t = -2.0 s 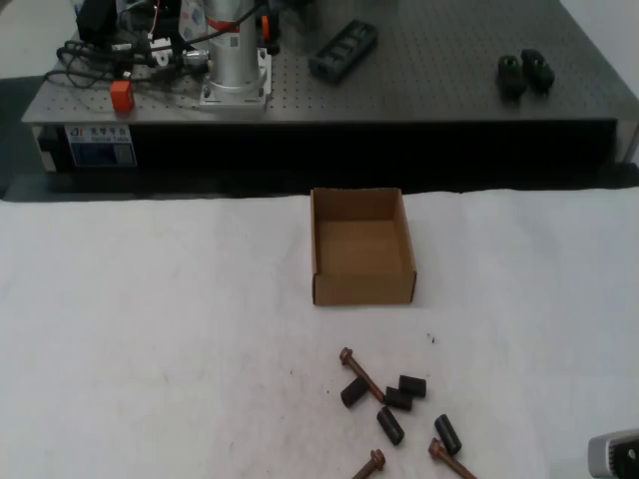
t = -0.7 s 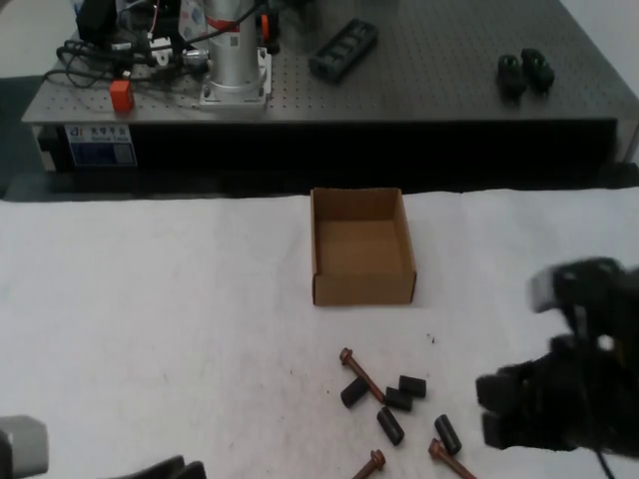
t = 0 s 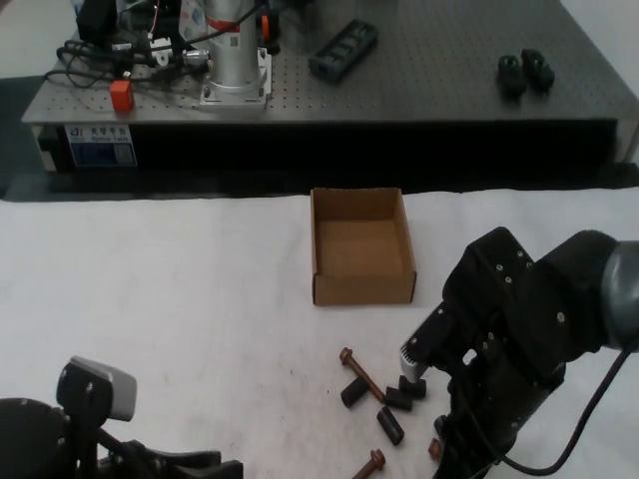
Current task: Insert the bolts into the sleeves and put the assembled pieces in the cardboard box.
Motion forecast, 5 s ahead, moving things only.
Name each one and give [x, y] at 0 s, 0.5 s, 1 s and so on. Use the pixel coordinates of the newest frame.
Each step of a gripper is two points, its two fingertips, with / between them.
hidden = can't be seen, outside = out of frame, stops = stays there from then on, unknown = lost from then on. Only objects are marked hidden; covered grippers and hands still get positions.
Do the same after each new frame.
copper bolt: [455, 464] [453, 464] [449, 468] [447, 472] [462, 435] [487, 369] [566, 339] [577, 337] [563, 344] [500, 297] [437, 251]
black sleeve: [354, 391] [354, 391] [354, 391] [354, 391] [354, 391] [354, 391] [354, 391] [354, 393] [355, 391] [367, 355] [378, 319]
left gripper: [241, 471]/[219, 460] [261, 451]/[240, 437] [265, 443]/[243, 428] [265, 443]/[243, 428] [284, 421]/[262, 402] [318, 384]/[295, 359] [359, 389]/[333, 372] [359, 409]/[338, 385] [357, 402]/[345, 387] [373, 371]/[361, 355] [388, 340]/[377, 323]
right gripper: [443, 477]/[469, 455] [439, 473]/[467, 454] [443, 476]/[462, 462] [440, 476]/[454, 466] [452, 434]/[463, 425] [472, 363]/[483, 352] [549, 333]/[565, 319] [559, 330]/[575, 317] [545, 337]/[561, 323] [484, 289]/[498, 276] [423, 240]/[435, 229]

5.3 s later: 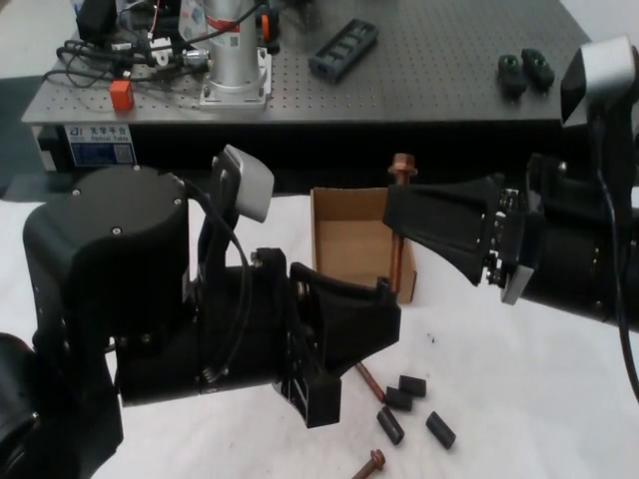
copper bolt: [399, 223] [404, 204] [406, 202] [412, 172] [407, 183] [401, 210] [372, 216] [358, 162] [382, 223] [393, 247] [393, 248]
black sleeve: [384, 297] [394, 311] [397, 284] [399, 283] [397, 280] [394, 272] [370, 227] [358, 152] hidden [392, 241] [392, 241]
left gripper: [397, 321]/[386, 304] [404, 336]/[394, 318] [409, 309]/[398, 291] [411, 308]/[400, 290] [409, 305]/[398, 287] [407, 295]/[395, 278] [382, 243]/[367, 232] [367, 157]/[350, 153] [389, 211]/[375, 209] [395, 215]/[369, 219] [359, 200]/[333, 201]
right gripper: [386, 211]/[397, 201] [391, 191]/[402, 182] [393, 189]/[404, 180] [398, 162]/[410, 152] [394, 173]/[406, 163] [388, 199]/[400, 190] [426, 194]/[438, 180] [539, 256]/[550, 243] [560, 349]/[569, 337] [520, 417]/[550, 385] [472, 431]/[496, 408]

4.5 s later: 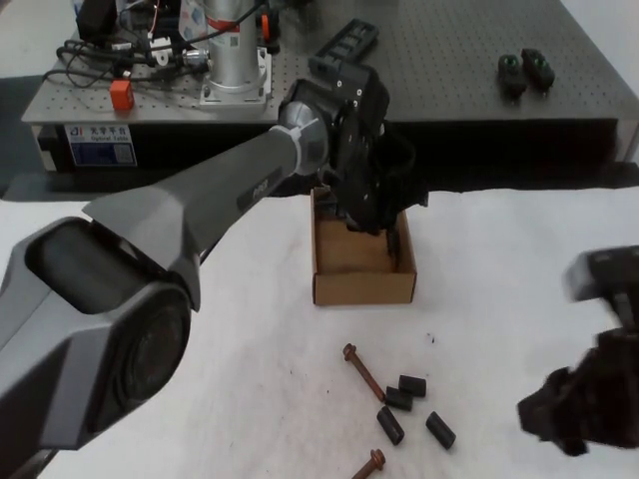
copper bolt: [360, 474] [360, 474] [360, 474] hidden hidden [348, 469] [367, 402] [397, 290] [409, 243] [414, 239] [419, 238]
black sleeve: [440, 429] [440, 429] [451, 428] [503, 423] [555, 418] [568, 422] [521, 403] [442, 368] [409, 336] [410, 313] [413, 293]
left gripper: [395, 215]/[369, 219] [359, 200]/[333, 201] [333, 212]/[308, 210] [353, 333]/[327, 326] [373, 454]/[346, 442] [367, 471]/[351, 461] [381, 393]/[370, 385] [411, 269]/[398, 261] [424, 216]/[409, 208] [429, 213]/[414, 204] [434, 213]/[420, 204]
right gripper: [520, 417]/[550, 385] [472, 431]/[496, 408] [443, 441]/[463, 426] [491, 435]/[511, 418] [540, 428]/[559, 411] [552, 432]/[572, 414] [507, 413]/[523, 395] [430, 377]/[441, 360] [397, 342]/[406, 328] [396, 318]/[406, 305] [399, 298]/[409, 285]

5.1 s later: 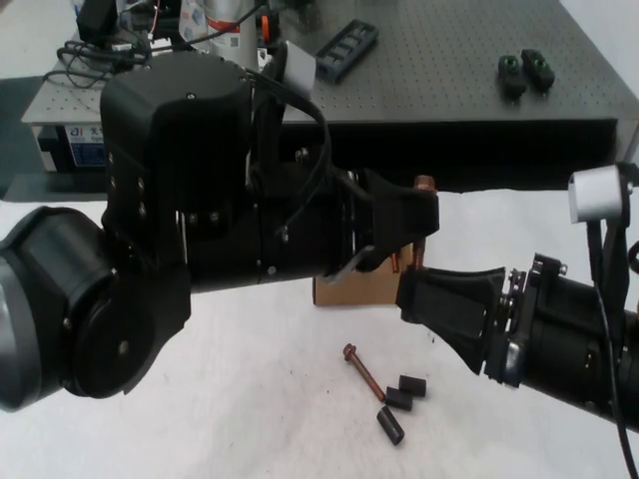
copper bolt: [419, 238] [426, 241] [388, 222] [370, 257] [368, 267] [368, 267] hidden [370, 264] hidden hidden hidden
copper bolt: [365, 373] [365, 373] [365, 373] [365, 373] [365, 373] [367, 371] [370, 364] [444, 293] [567, 357] [575, 383] [581, 403]
black sleeve: [413, 288] [426, 238] [388, 211] [366, 250] [365, 260] [365, 259] hidden [366, 259] hidden hidden hidden
left gripper: [434, 214]/[420, 205] [402, 214]/[375, 199] [346, 263]/[321, 247] [332, 281]/[308, 264] [330, 280]/[306, 264] [329, 286]/[305, 270] [326, 306]/[303, 289] [352, 344]/[329, 320] [411, 404]/[392, 382] [408, 404]/[399, 375] [407, 406]/[406, 372]
right gripper: [399, 293]/[409, 280] [412, 241]/[429, 231] [378, 215]/[394, 206] [364, 236]/[389, 225] [362, 307]/[388, 292] [360, 356]/[382, 341] [360, 358]/[375, 347] [430, 278]/[442, 269] [549, 333]/[565, 322] [557, 363]/[573, 352] [563, 386]/[579, 376]

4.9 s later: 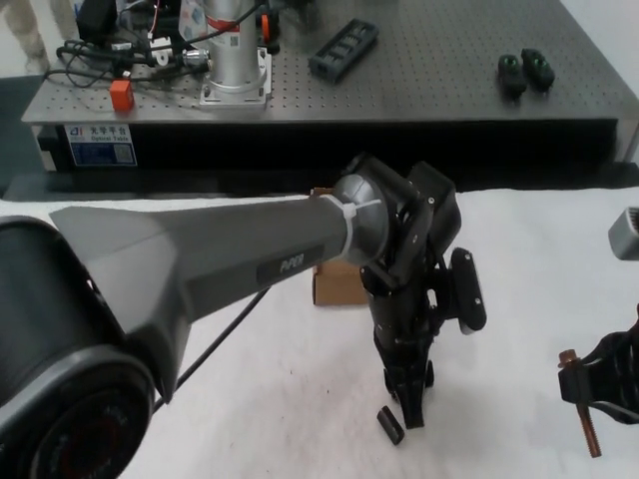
copper bolt: [581, 403] [581, 403] [580, 404] [578, 404] [577, 404] [577, 404] [552, 294] [462, 197] [417, 170] [400, 185] [378, 192]
black sleeve: hidden hidden [412, 379] [412, 379] [412, 379] hidden hidden [405, 237] [403, 223] [394, 203] [376, 191]
left gripper: [405, 404]/[404, 369] [415, 411]/[414, 382] [431, 389]/[429, 361] [412, 387]/[411, 360] [405, 394]/[404, 368] [414, 396]/[413, 379] [367, 301]/[354, 293] [402, 272]/[389, 258] [414, 245]/[401, 230] [405, 221]/[391, 209] [385, 199]/[370, 194]
right gripper: [563, 386]/[579, 376] [563, 386]/[579, 376] [562, 387]/[578, 377] [560, 387]/[576, 377] [559, 387]/[575, 377] [559, 387]/[575, 377] [539, 276]/[552, 267] [451, 177]/[464, 167] [409, 148]/[422, 137] [436, 203]/[447, 192] [516, 315]/[525, 301]

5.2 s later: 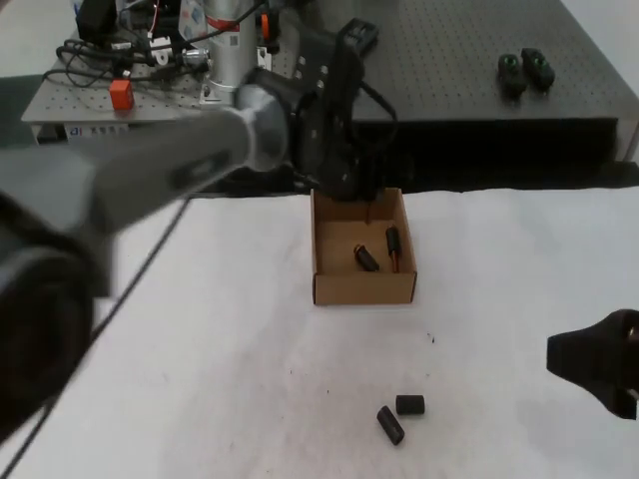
copper bolt: [369, 195] [379, 234] [383, 249] [383, 249] [383, 249] hidden hidden hidden hidden hidden hidden
copper bolt: hidden hidden hidden hidden [518, 450] [603, 459] [606, 466] [610, 472] [572, 390] [508, 249] [456, 136]
black sleeve: [369, 186] [378, 226] [381, 242] [381, 242] [381, 242] hidden hidden hidden hidden hidden hidden
black sleeve: [410, 404] [410, 404] hidden hidden [410, 404] [410, 404] hidden hidden hidden hidden [415, 233]
left gripper: [377, 190]/[361, 188] [375, 207]/[350, 207] [354, 179]/[327, 179] [339, 206]/[311, 204] [375, 316]/[352, 307] [412, 390]/[405, 366] [411, 401]/[407, 379] [410, 413]/[409, 392] [414, 377]/[410, 358] [421, 310]/[410, 291] [427, 255]/[410, 238]
right gripper: [548, 360]/[556, 345] [497, 424]/[508, 399] [458, 467]/[477, 456] [452, 472]/[467, 470] [504, 444]/[517, 433] [584, 450]/[603, 437] [588, 459]/[607, 446] [592, 468]/[611, 455] [557, 384]/[575, 371] [497, 236]/[513, 226] [448, 119]/[463, 110]

